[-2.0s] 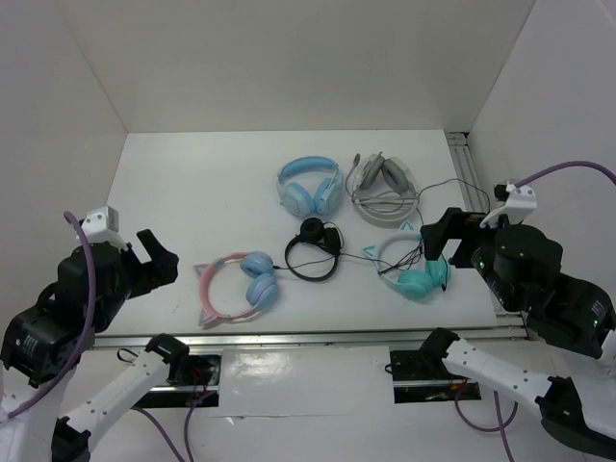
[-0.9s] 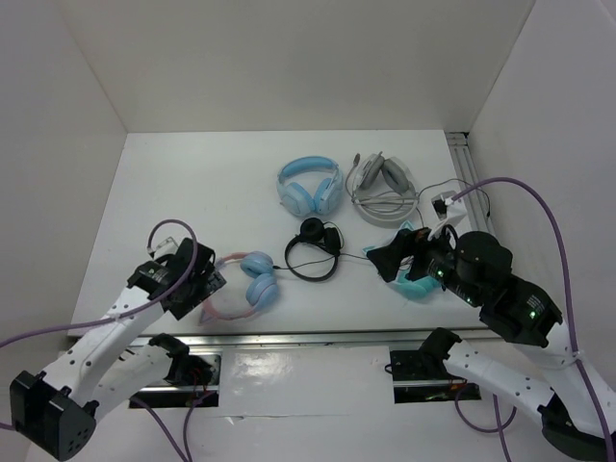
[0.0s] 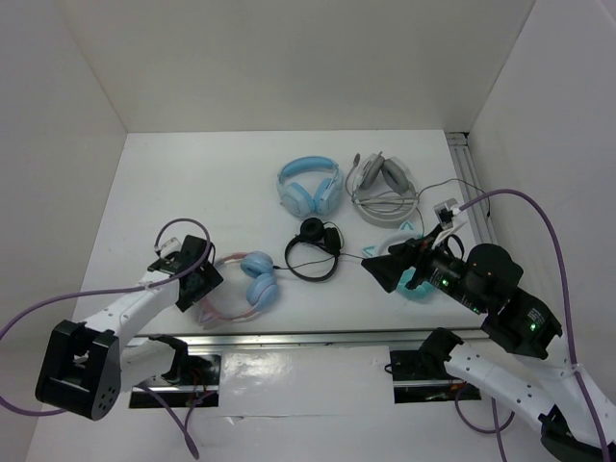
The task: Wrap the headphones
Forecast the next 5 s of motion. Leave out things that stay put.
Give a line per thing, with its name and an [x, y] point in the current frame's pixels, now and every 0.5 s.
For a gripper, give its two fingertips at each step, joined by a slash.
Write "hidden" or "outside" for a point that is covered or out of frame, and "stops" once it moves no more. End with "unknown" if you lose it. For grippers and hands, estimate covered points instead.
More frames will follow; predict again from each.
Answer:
pink and blue cat-ear headphones: [240, 286] [242, 285] [246, 283] [252, 278] [249, 242] [231, 191] [222, 195] [224, 190] [228, 191] [217, 164] [219, 158]
robot's left gripper: [191, 302]/[214, 283] [199, 297]/[215, 284] [205, 295]/[211, 292] [208, 298]/[213, 294] [199, 251]/[205, 248] [173, 194]/[181, 192] [165, 196]/[172, 194] [162, 189]/[170, 188] [177, 185]/[183, 184] [164, 169]/[171, 166] [160, 167]/[168, 164]
robot's right gripper: [360, 257]/[385, 245] [361, 255]/[386, 244] [365, 251]/[389, 240] [365, 251]/[389, 240] [344, 254]/[366, 237] [322, 238]/[343, 210] [325, 218]/[350, 193] [333, 213]/[333, 213] [324, 216]/[330, 208] [328, 219]/[328, 219] [336, 211]/[336, 211]

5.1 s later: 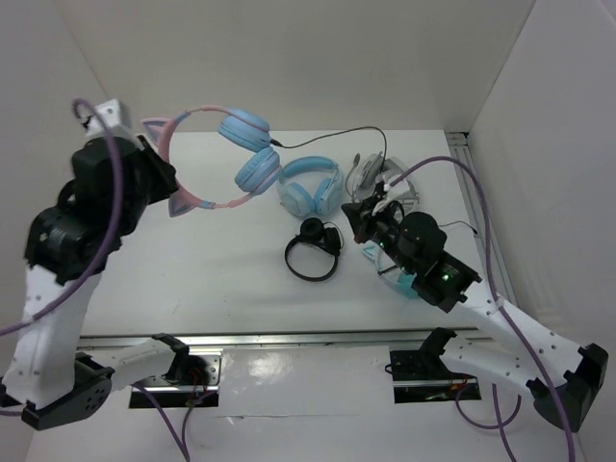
pink and blue cat-ear headphones: [219, 158] [246, 208] [294, 268] [306, 307] [308, 312] [301, 302] [311, 283] [306, 240] [286, 195] [275, 166] [270, 147]
robot's left gripper: [166, 168]/[174, 165] [195, 190]/[202, 190] [255, 224]/[261, 229] [283, 259]/[287, 265] [289, 265]/[293, 272] [275, 250]/[279, 257] [273, 231]/[278, 237] [254, 206]/[260, 208] [232, 188]/[238, 188] [215, 171]/[222, 168] [209, 157]/[217, 155]
robot's right gripper: [342, 203]/[342, 203] [358, 192]/[358, 192] [327, 230]/[327, 230] [336, 220]/[336, 220] [340, 206]/[340, 206] [344, 205]/[344, 205] [322, 225]/[322, 225] [294, 238]/[295, 236] [287, 257]/[291, 246] [285, 282]/[287, 270] [278, 316]/[277, 305]

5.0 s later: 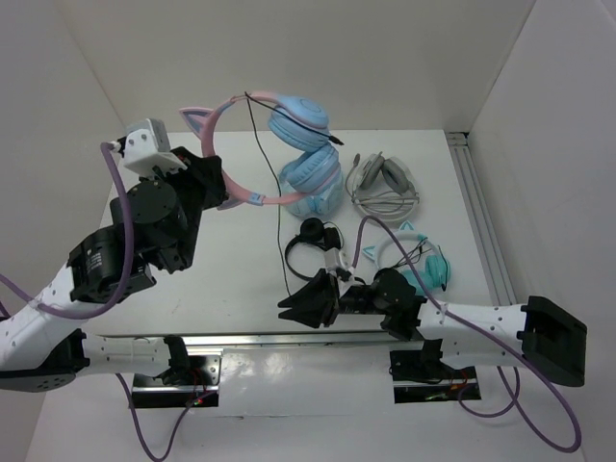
pink and blue cat-ear headphones: [270, 147] [260, 141] [266, 186] [267, 217] [263, 248] [272, 271] [269, 285] [263, 284] [261, 274] [263, 259] [262, 242]
robot's left gripper: [208, 157]/[216, 155] [196, 152]/[204, 148] [206, 185]/[214, 184] [209, 208]/[216, 207] [205, 236]/[213, 236] [225, 241]/[232, 244] [233, 247]/[239, 252] [220, 236]/[226, 241] [224, 232]/[230, 237] [222, 217]/[228, 221] [212, 202]/[219, 206]
robot's right gripper: [278, 314]/[278, 304] [274, 336]/[274, 332] [261, 322]/[261, 322] [260, 277]/[260, 277] [274, 261]/[274, 261] [296, 236]/[296, 236] [315, 210]/[315, 210] [307, 210]/[308, 208] [301, 215]/[308, 204] [291, 219]/[297, 208] [290, 233]/[296, 224]

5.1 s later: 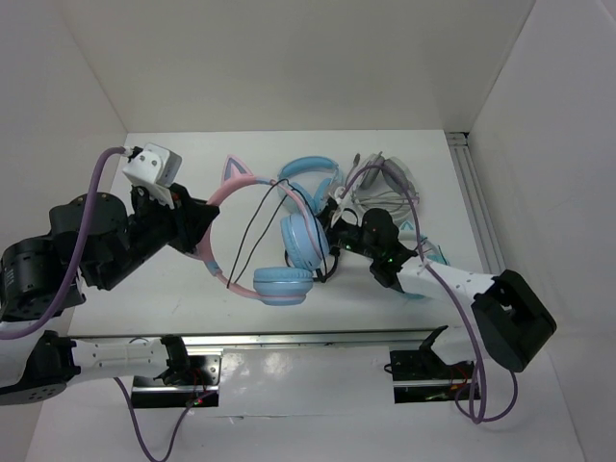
pink and blue cat-ear headphones: [262, 240] [255, 230] [249, 222] [239, 209] [223, 187] [238, 189] [259, 217] [271, 259] [273, 286] [276, 305] [280, 314]
robot's left gripper: [211, 203]/[219, 206] [198, 196]/[205, 198] [196, 195]/[203, 197] [169, 194]/[177, 194] [166, 185]/[174, 183] [181, 191]/[188, 188] [203, 212]/[210, 211] [224, 234]/[231, 236] [238, 250]/[244, 254] [247, 261]/[252, 266] [254, 265]/[258, 271]
robot's right gripper: [290, 235]/[295, 226] [293, 244]/[299, 235] [293, 241]/[294, 239] [284, 258]/[284, 258] [277, 297]/[277, 297] [250, 320]/[250, 320] [254, 313]/[254, 313] [268, 292]/[268, 292] [287, 274]/[287, 274] [293, 279]/[293, 279] [308, 278]/[308, 278]

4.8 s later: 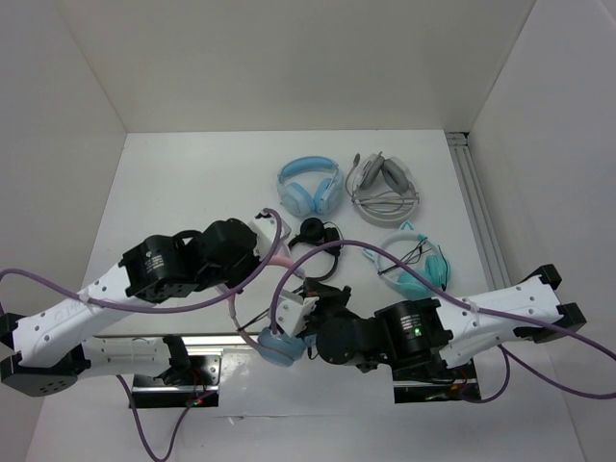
pink and blue cat-ear headphones: [279, 311] [283, 318] [276, 320] [270, 317] [266, 317] [264, 311] [260, 283] [247, 252] [233, 235] [220, 222] [186, 225]
robot's left gripper: [250, 263]/[255, 269] [258, 268]/[262, 274] [253, 267]/[258, 273] [249, 261]/[253, 267] [244, 262]/[249, 268] [238, 256]/[243, 262] [224, 242]/[230, 246] [202, 233]/[209, 234] [187, 231]/[193, 230] [174, 224]/[180, 222] [141, 241]/[146, 237]
robot's right gripper: [304, 278]/[304, 278] [310, 277]/[310, 277] [311, 280]/[314, 274] [313, 282]/[321, 269] [322, 266]/[335, 249] [326, 261]/[356, 230] [334, 249]/[371, 223] [325, 254]/[363, 230] [336, 256]/[373, 236] [330, 265]/[365, 244] [327, 271]/[360, 248]

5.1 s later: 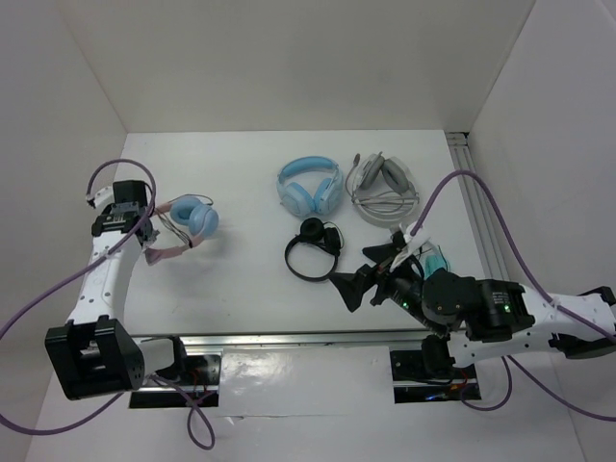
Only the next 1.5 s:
pink and blue cat-ear headphones: [179, 226] [161, 249] [162, 262] [162, 262]
robot's left gripper: [137, 248]/[142, 244] [124, 280]/[128, 276] [117, 289]/[135, 260] [145, 252]/[173, 232]
robot's right gripper: [325, 273]/[358, 249] [311, 284]/[343, 257] [308, 287]/[339, 259] [330, 269]/[367, 252]

